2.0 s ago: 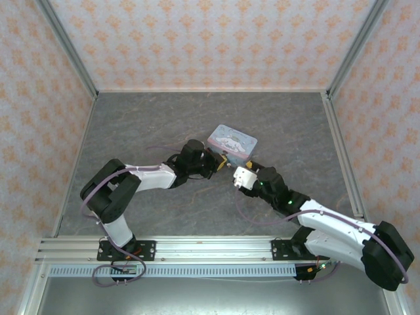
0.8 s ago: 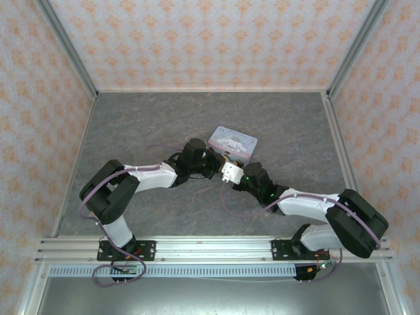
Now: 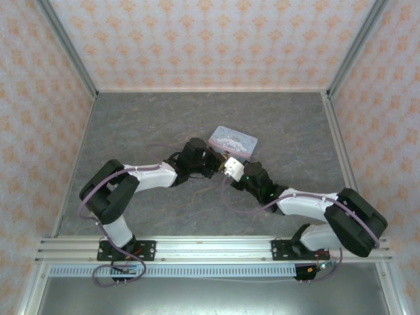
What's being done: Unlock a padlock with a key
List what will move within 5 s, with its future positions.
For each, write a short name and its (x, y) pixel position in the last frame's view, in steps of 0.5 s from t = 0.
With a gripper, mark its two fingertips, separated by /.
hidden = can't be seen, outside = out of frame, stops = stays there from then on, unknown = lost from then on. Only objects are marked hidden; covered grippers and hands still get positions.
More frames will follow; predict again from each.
robot's right gripper: (230, 166)/(230, 166) (228, 168)/(231, 163) (230, 167)/(232, 163) (229, 167)/(229, 167) (228, 165)/(228, 165) (229, 170)/(234, 161) (235, 180)/(239, 165) (231, 178)/(232, 168) (229, 173)/(231, 164) (228, 168)/(229, 163) (228, 167)/(229, 164)

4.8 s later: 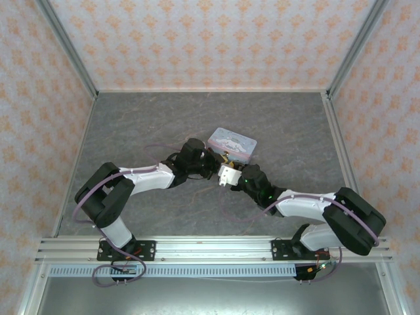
blue and pink cartoon tin box: (232, 146) (231, 146) (232, 146) (234, 147) (234, 147) (235, 146) (235, 145) (233, 147) (229, 151) (226, 154) (226, 154)
small teal padlock: (224, 160) (222, 159) (223, 160) (228, 164) (232, 167) (233, 167) (233, 168) (232, 170) (230, 173) (227, 176) (226, 176)
small silver key: (228, 165) hidden hidden hidden (233, 173) (233, 173) (234, 174) (232, 176) (230, 179) (227, 182) (225, 182)
robot's left gripper: (227, 162)/(227, 162) (226, 161)/(226, 160) (226, 161)/(226, 160) (217, 165)/(223, 156) (201, 156)/(211, 146) (209, 141)/(223, 135) (209, 145)/(222, 140) (201, 155)/(214, 149) (198, 161)/(210, 154) stops
robot's right gripper: (228, 167)/(229, 164) (228, 164)/(228, 164) (227, 165)/(227, 165) (227, 168)/(228, 168) (234, 173)/(234, 173) (235, 175)/(236, 175) (240, 171)/(248, 173) (233, 168)/(244, 168) (228, 171)/(237, 170) (222, 172)/(230, 171) (223, 170)/(228, 169)

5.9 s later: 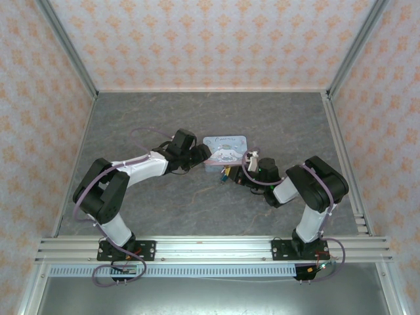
small teal padlock: (224, 177) (225, 177) (226, 176) (232, 174) (238, 172) (240, 182) (240, 193) (240, 203) stops
small silver key: (222, 182) (222, 182) (224, 181) (229, 179) (235, 176) (238, 188) (238, 198) (238, 209) stops
robot's left gripper: (197, 161)/(209, 155) (196, 161)/(208, 155) (195, 163)/(208, 156) (195, 164)/(208, 157) (194, 164)/(207, 157) (173, 151)/(191, 143) (151, 156)/(172, 148) (139, 157)/(162, 150) (115, 155)/(142, 148) (117, 157)/(142, 153) (124, 149)/(147, 147)
robot's right gripper: (225, 172)/(226, 172) (227, 172)/(227, 172) (230, 172)/(230, 172) (237, 168)/(237, 168) (243, 169)/(243, 169) (244, 177)/(244, 177) (240, 200)/(240, 200) (245, 177)/(254, 178) (276, 155)/(301, 155) (279, 153)/(301, 152) (282, 144)/(305, 145)

